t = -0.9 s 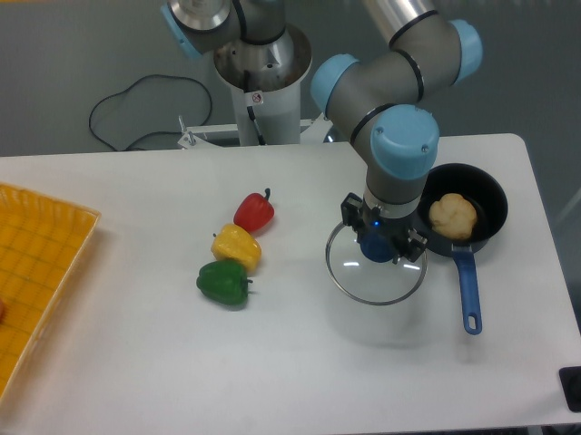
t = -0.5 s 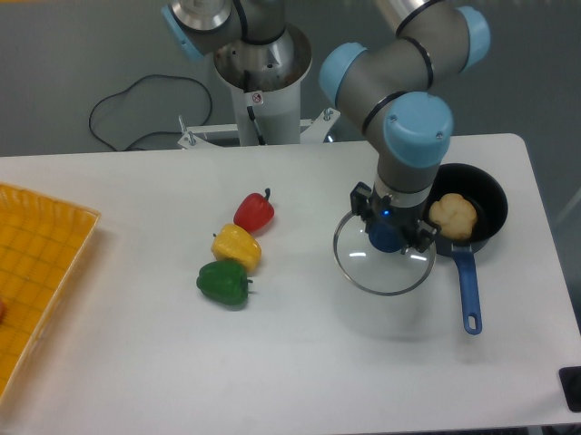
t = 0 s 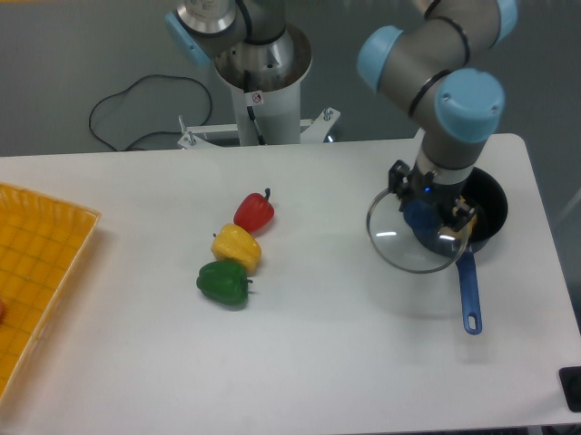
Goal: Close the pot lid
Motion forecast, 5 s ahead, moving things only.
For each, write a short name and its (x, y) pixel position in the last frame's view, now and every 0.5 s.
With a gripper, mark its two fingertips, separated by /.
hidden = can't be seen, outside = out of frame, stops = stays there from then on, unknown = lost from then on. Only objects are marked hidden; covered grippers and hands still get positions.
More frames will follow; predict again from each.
glass pot lid with blue knob: (418, 229) (446, 212) (457, 206) (465, 202) stops
gripper: (437, 226)/(408, 208) (465, 209)/(437, 191) (483, 198)/(456, 180) (487, 201)/(459, 184) (486, 197)/(459, 179) (484, 195)/(457, 177) stops

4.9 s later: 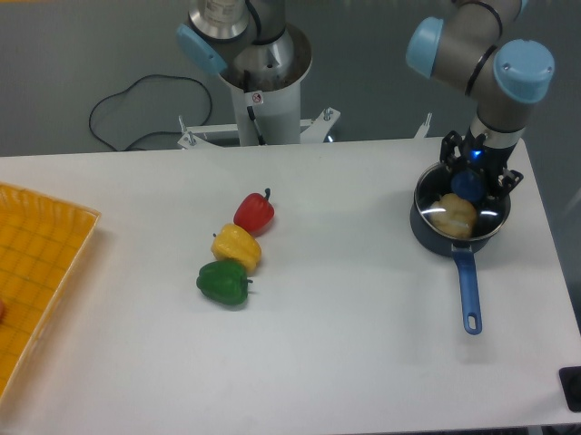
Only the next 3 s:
gripper: (480, 198)/(455, 181) (480, 198)/(454, 181) (481, 199)/(455, 182) (482, 201)/(452, 181) (488, 201)/(449, 175) (497, 185)/(455, 160) (498, 146)/(454, 121)

